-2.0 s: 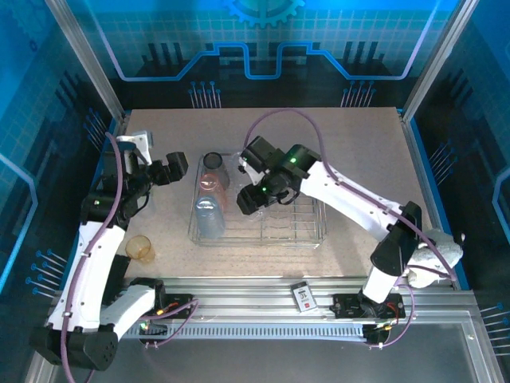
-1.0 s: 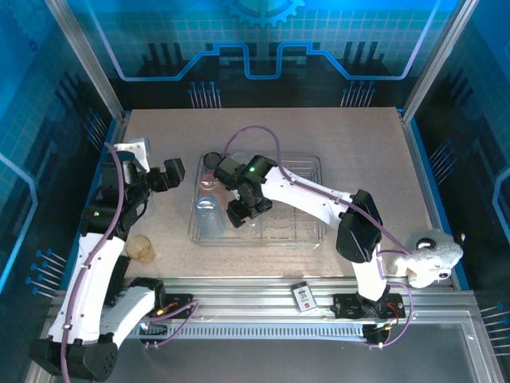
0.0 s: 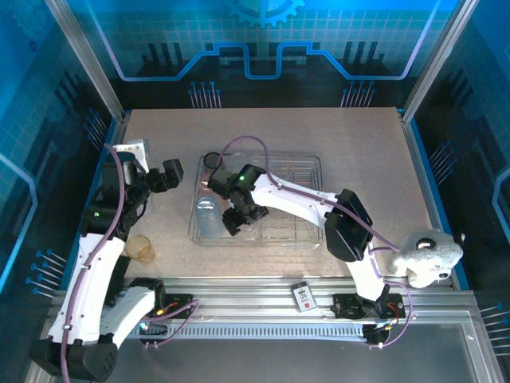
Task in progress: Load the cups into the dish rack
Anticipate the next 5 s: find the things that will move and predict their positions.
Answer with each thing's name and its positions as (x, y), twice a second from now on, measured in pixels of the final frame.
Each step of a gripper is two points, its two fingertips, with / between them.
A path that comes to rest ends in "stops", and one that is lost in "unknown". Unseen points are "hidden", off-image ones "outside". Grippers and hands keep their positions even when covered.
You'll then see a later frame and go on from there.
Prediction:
green translucent cup: hidden hidden hidden (139, 185) (140, 185) (140, 184) (140, 170) (172, 131) (233, 139) (242, 140) (246, 142)
robot's left gripper: (144, 169)/(175, 163) (138, 172)/(170, 166) (127, 186)/(155, 177) (134, 174)/(152, 168) (140, 178)/(153, 174) (146, 181)/(150, 180) (142, 167)/(142, 166) (174, 124)/(174, 124) (230, 139)/(230, 139) (237, 140)/(237, 140) (241, 142)/(241, 142)
robot's right gripper: (237, 230)/(256, 218) (236, 223)/(258, 209) (264, 204)/(287, 190) (306, 194)/(332, 186) (324, 197)/(351, 192) (342, 197)/(369, 193) (348, 199)/(383, 190) (322, 186)/(351, 174) (286, 159)/(299, 152) (265, 150)/(274, 143) (254, 150)/(260, 141)

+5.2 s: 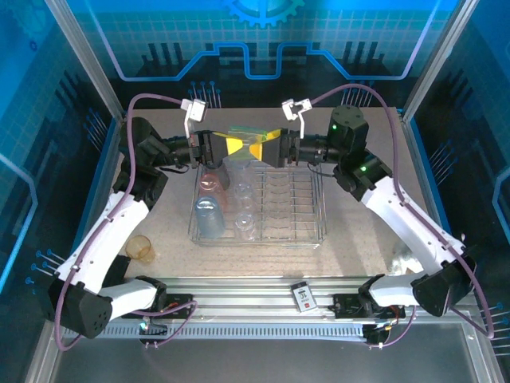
green translucent cup: (247, 143) (248, 142) (273, 153) (298, 165) (306, 172) (304, 176) stops
robot's left gripper: (242, 142)/(241, 142) (243, 143)/(242, 148) (196, 145)/(222, 150) (169, 156)/(201, 159) (165, 160)/(197, 164) (162, 163)/(195, 166) (158, 168)/(191, 171) (138, 188)/(171, 184) (136, 196)/(161, 191) (146, 195)/(164, 193) (150, 198)/(155, 198)
robot's right gripper: (252, 149)/(256, 142) (253, 147)/(258, 143) (286, 155)/(300, 151) (300, 170)/(315, 164) (298, 179)/(312, 172) (296, 180)/(309, 172) (295, 183)/(313, 169) (295, 179)/(314, 165) (308, 177)/(330, 165) (324, 191)/(348, 182) (327, 190)/(351, 182)

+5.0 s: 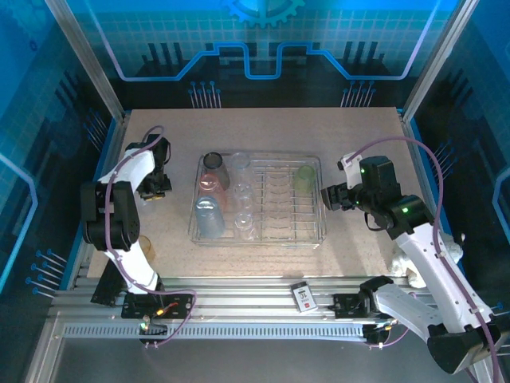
frosted textured cup: (144, 203) (145, 188) (182, 150) (236, 144) (248, 140) (248, 137) (249, 137) (251, 140) (252, 144) (256, 148) (263, 153)
robot's left gripper: (150, 198)/(155, 198) (156, 184)/(156, 184) (184, 145)/(184, 145) (233, 140)/(233, 140) (244, 139)/(244, 139) (242, 136)/(242, 136) (243, 136)/(243, 136) (246, 143)/(246, 143) (246, 143)/(246, 143) (246, 144)/(246, 143) (240, 151)/(248, 146)
robot's right gripper: (327, 190)/(351, 182) (329, 187)/(354, 180) (327, 167)/(355, 168) (292, 148)/(309, 151) (271, 136)/(282, 139) (267, 130)/(276, 134) (269, 129)/(277, 135) (279, 125)/(284, 128) (264, 135)/(271, 139) (255, 142)/(260, 145) (262, 146)/(270, 148)

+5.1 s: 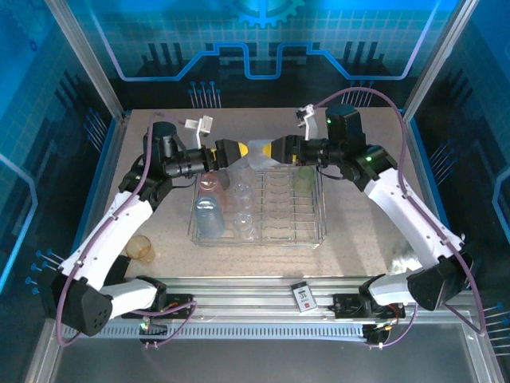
frosted textured cup: (265, 154) (301, 179) (307, 199) stops
amber translucent cup: (140, 249) (140, 249) (140, 249) (140, 249) (140, 249) (140, 249) (140, 249) (141, 249) (141, 250) (142, 235) (143, 220)
robot's left gripper: (234, 155)/(246, 150) (185, 167)/(214, 165) (171, 173)/(202, 170) (165, 178)/(196, 174) (161, 184)/(192, 179) (143, 206)/(173, 194) (142, 224)/(169, 211) (138, 238)/(159, 225) (139, 249)/(153, 236) (149, 239)/(149, 238) (148, 219)/(149, 218)
robot's right gripper: (267, 150)/(278, 150) (300, 175)/(315, 172) (301, 195)/(316, 188) (298, 198)/(312, 190) (298, 201)/(311, 193) (296, 201)/(317, 187) (297, 189)/(320, 179) (302, 188)/(324, 180) (310, 190)/(332, 182) (312, 190)/(334, 184) (317, 185)/(340, 179)

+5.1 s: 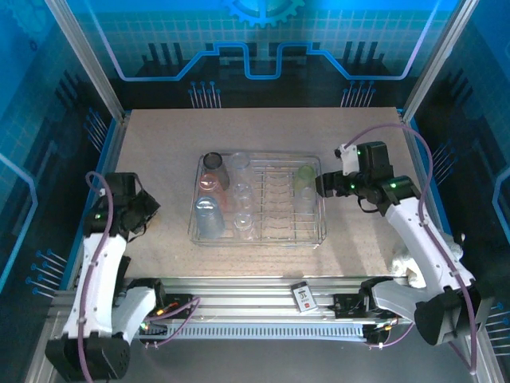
amber translucent cup: (143, 217) (187, 187) (231, 157) (249, 146) (251, 146) (252, 147) (260, 153) (290, 170) (303, 193) (311, 218) (309, 222)
robot's left gripper: (149, 209)/(150, 208) (181, 159)/(181, 158) (233, 142)/(233, 141) (247, 139)/(247, 139) (249, 140)/(249, 140) (249, 140)/(249, 140) (246, 146)/(250, 138) (213, 160)/(234, 154) (200, 160)/(225, 155) (190, 163)/(217, 159) (189, 163)/(216, 159)
robot's right gripper: (319, 182)/(343, 177) (335, 150)/(359, 153) (302, 141)/(312, 144) (275, 142)/(283, 145) (264, 140)/(270, 143) (256, 144)/(262, 147) (261, 150)/(268, 151) (290, 170)/(304, 167) (309, 200)/(325, 194) (305, 219)/(320, 211) (304, 225)/(318, 216)

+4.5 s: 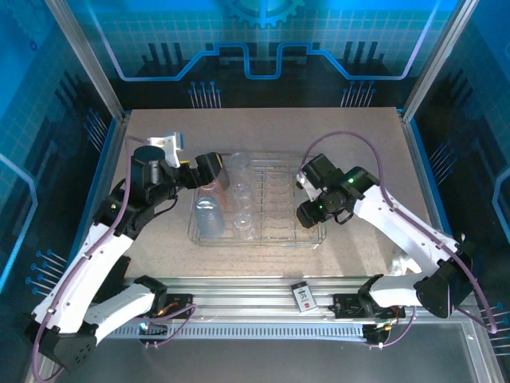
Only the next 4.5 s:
robot's left gripper: (191, 163)/(217, 159) (189, 163)/(216, 159) (188, 163)/(215, 160) (187, 164)/(214, 161) (187, 164)/(215, 162) (184, 165)/(213, 164) (171, 164)/(203, 163) (133, 171)/(165, 162) (130, 190)/(158, 179) (143, 192)/(169, 184)
robot's right gripper: (305, 218)/(320, 211) (304, 225)/(318, 216) (300, 226)/(317, 214) (299, 224)/(314, 214) (295, 223)/(313, 215) (297, 223)/(319, 214) (309, 213)/(330, 207) (327, 186)/(353, 188) (347, 183)/(373, 187) (344, 176)/(369, 178)

